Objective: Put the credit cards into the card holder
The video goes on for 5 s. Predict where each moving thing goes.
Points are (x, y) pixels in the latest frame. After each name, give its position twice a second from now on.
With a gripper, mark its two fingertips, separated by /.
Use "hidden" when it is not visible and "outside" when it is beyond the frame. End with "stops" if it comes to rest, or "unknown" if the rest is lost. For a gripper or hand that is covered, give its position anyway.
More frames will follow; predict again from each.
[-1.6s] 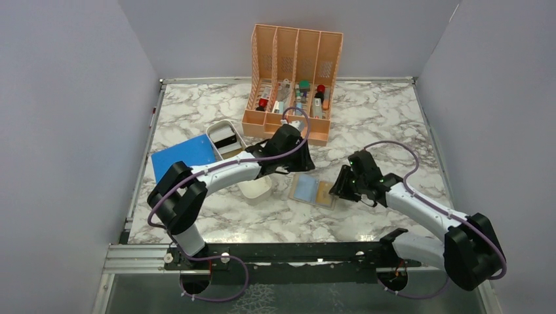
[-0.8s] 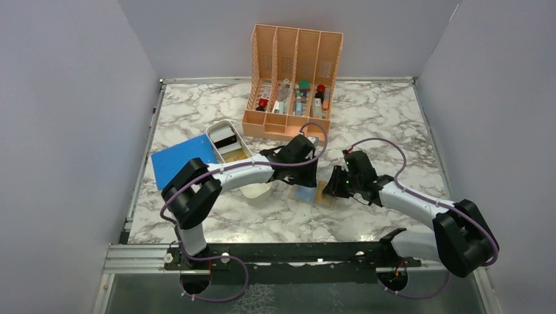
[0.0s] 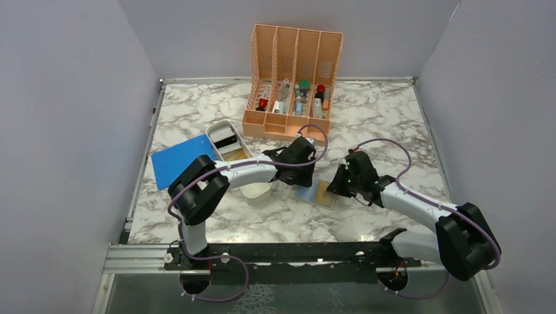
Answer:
robot's left gripper: (301, 182)/(311, 184) (300, 182)/(310, 185) (311, 188)/(320, 189) (319, 190)/(327, 189) (307, 177)/(316, 177) (297, 187)/(307, 188) (299, 187)/(309, 188) (303, 187)/(311, 187) (306, 185)/(315, 186) (310, 185)/(318, 186) (305, 186)/(314, 187)

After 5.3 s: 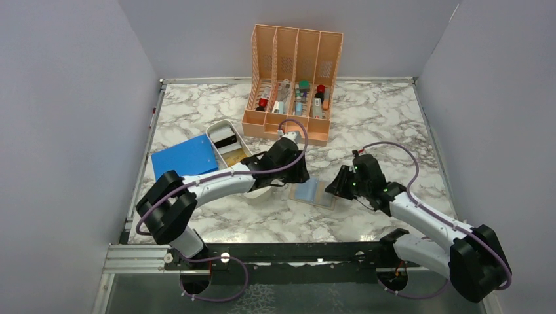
robot's left gripper: (298, 176)/(308, 176) (258, 141)/(268, 144) (236, 135)/(245, 144) (228, 141)/(237, 157) (226, 130)/(234, 143) (224, 128)/(232, 142) (224, 130)/(232, 144) (227, 137)/(230, 141) (227, 133)/(230, 138) stops

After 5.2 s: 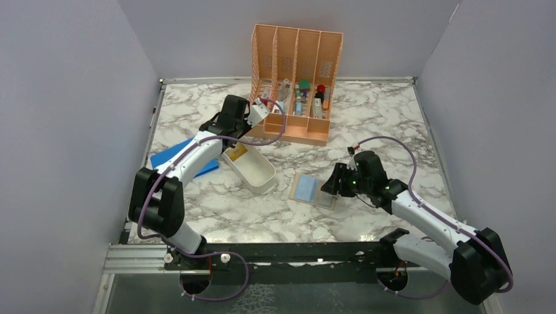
gold credit card with black stripe: hidden (265, 138) (300, 177) (309, 183) (315, 187) (311, 188) (308, 190) (309, 191) stops
robot's left gripper: (232, 129)/(232, 129) (264, 129)/(264, 129) (299, 171)/(299, 171) (312, 179)/(312, 179) (313, 182)/(313, 182) (308, 182)/(308, 182) (304, 184)/(304, 184) (308, 184)/(308, 184) stops
robot's right gripper: (322, 188)/(331, 189) (320, 185)/(337, 187) (321, 188)/(334, 192) (328, 196)/(337, 198) (330, 196)/(337, 199) (330, 195)/(336, 197) (331, 195)/(335, 196) (331, 196)/(335, 197) (329, 199)/(333, 201) stops

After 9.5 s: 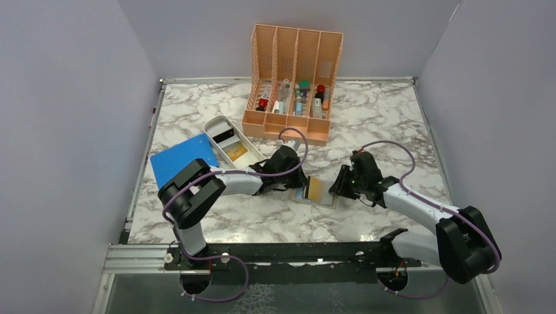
robot's left gripper: (308, 183)/(308, 183) (309, 185)/(311, 185) (312, 187)/(313, 187) (313, 189)/(319, 189) (311, 187)/(319, 187) (311, 191)/(320, 191) (319, 195)/(327, 195) (308, 189)/(321, 191) (302, 188)/(316, 192) stops

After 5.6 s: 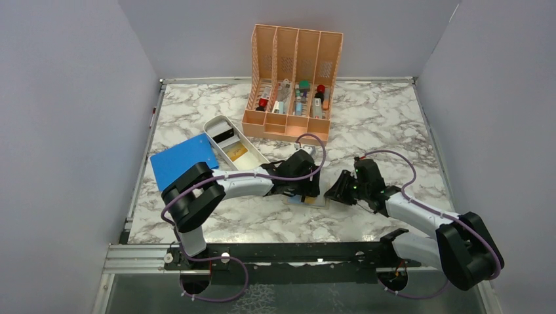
robot's left gripper: (303, 190)/(319, 193) (312, 194)/(327, 196) (305, 192)/(322, 195) (307, 189)/(324, 193) (306, 189)/(323, 193) (310, 190)/(327, 193) (312, 189)/(329, 191) (303, 154)/(321, 162) (251, 135)/(266, 147) (225, 128)/(240, 145) (226, 129)/(238, 147)
robot's right gripper: (326, 195)/(331, 198) (325, 195)/(331, 198) (325, 195)/(331, 197) (325, 195)/(331, 198) (325, 195)/(331, 198) (325, 195)/(331, 197) (326, 194)/(333, 197) (323, 189)/(341, 195) (325, 181)/(344, 185) stops

